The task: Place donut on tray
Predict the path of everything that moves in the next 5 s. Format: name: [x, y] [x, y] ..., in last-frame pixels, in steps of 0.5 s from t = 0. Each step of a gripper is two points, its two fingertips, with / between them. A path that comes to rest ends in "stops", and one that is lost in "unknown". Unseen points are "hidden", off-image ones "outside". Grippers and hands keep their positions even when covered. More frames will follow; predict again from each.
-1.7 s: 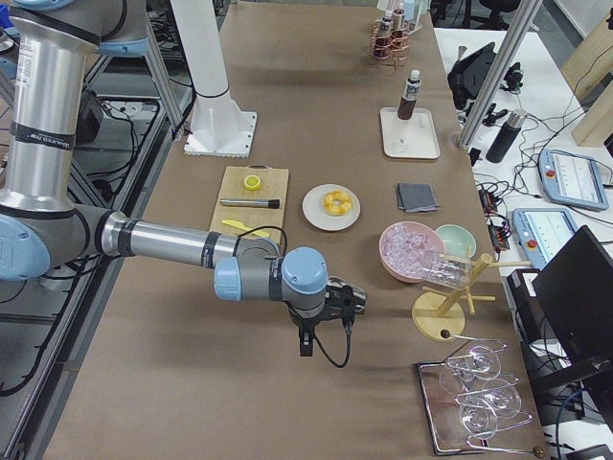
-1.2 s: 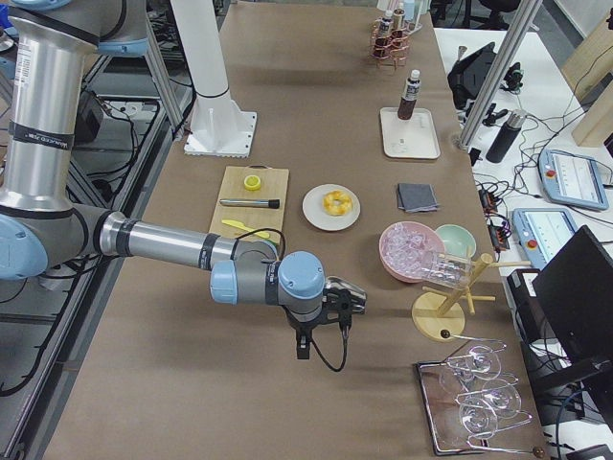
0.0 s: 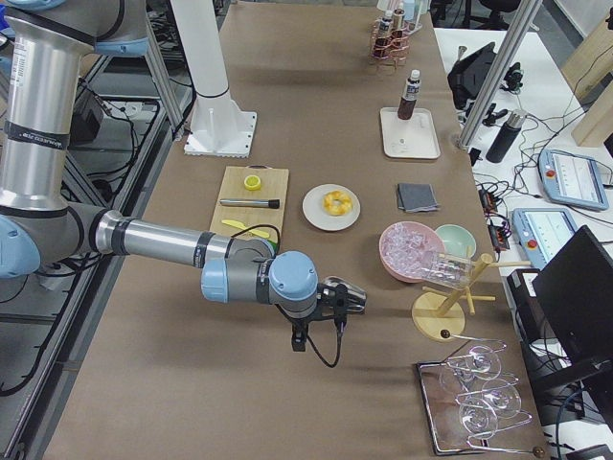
yellow glazed donut: [337, 202] [337, 202] [337, 202] hidden hidden hidden hidden [343, 204] [352, 190] [370, 164] [388, 138]
round white plate: [331, 207] [331, 207] [331, 207] [331, 207] [331, 207] [331, 207] [332, 207] [335, 207] [346, 193] [363, 166] [381, 140]
robot gripper: [299, 351]/[299, 339] [298, 348]/[298, 337] [300, 347]/[300, 336] [313, 310]/[314, 299] [327, 267]/[330, 257] [329, 248]/[331, 237] [326, 237]/[328, 228] [327, 235]/[328, 228] [336, 219]/[337, 213] [352, 191]/[353, 186] [369, 164]/[369, 159]

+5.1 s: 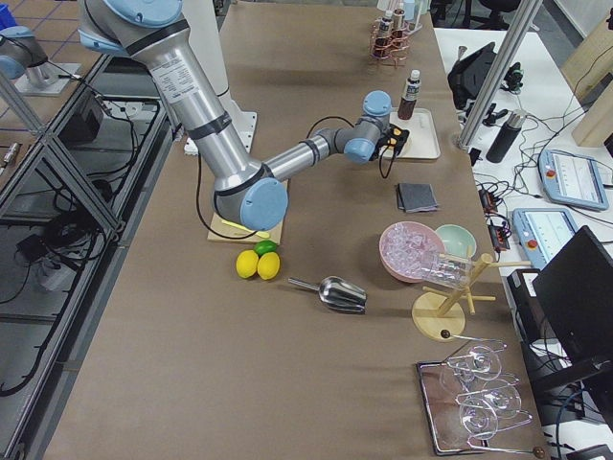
yellow glazed donut: [391, 134] [401, 134] [411, 134] [418, 134] stops
round white plate: [383, 136] [393, 135] [403, 134] [410, 133] stops
robot gripper: [371, 160]/[372, 155] [377, 154]/[378, 149] [384, 147]/[385, 142] [388, 142]/[389, 137] [387, 141]/[388, 135] [379, 155]/[382, 147] [365, 185]/[368, 177] [348, 224]/[351, 215] [326, 282]/[327, 271] [308, 331]/[308, 320] [305, 348]/[305, 336]

